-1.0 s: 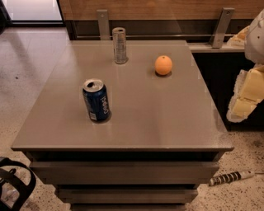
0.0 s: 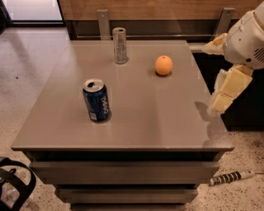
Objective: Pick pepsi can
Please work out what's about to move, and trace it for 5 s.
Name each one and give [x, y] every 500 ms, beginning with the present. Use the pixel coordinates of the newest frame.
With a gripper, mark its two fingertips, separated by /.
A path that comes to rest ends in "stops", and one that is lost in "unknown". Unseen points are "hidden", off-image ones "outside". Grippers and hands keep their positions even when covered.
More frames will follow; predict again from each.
robot gripper: [211, 113]/[202, 49] [187, 115]/[182, 52] [163, 115]/[167, 54] [145, 114]/[156, 54] [136, 113]/[149, 56] [124, 117]/[139, 64] [114, 119]/[130, 69] [106, 120]/[122, 71] [99, 122]/[116, 73] [93, 119]/[109, 76] [87, 109]/[100, 84]

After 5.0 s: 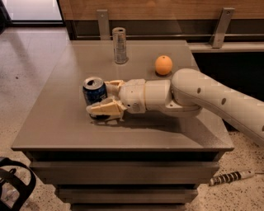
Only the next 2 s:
blue pepsi can: [97, 98] [97, 97] [95, 97] [94, 95] [94, 93]
robot gripper: [87, 109]/[100, 84] [87, 106]/[99, 86] [87, 105]/[98, 86] stops

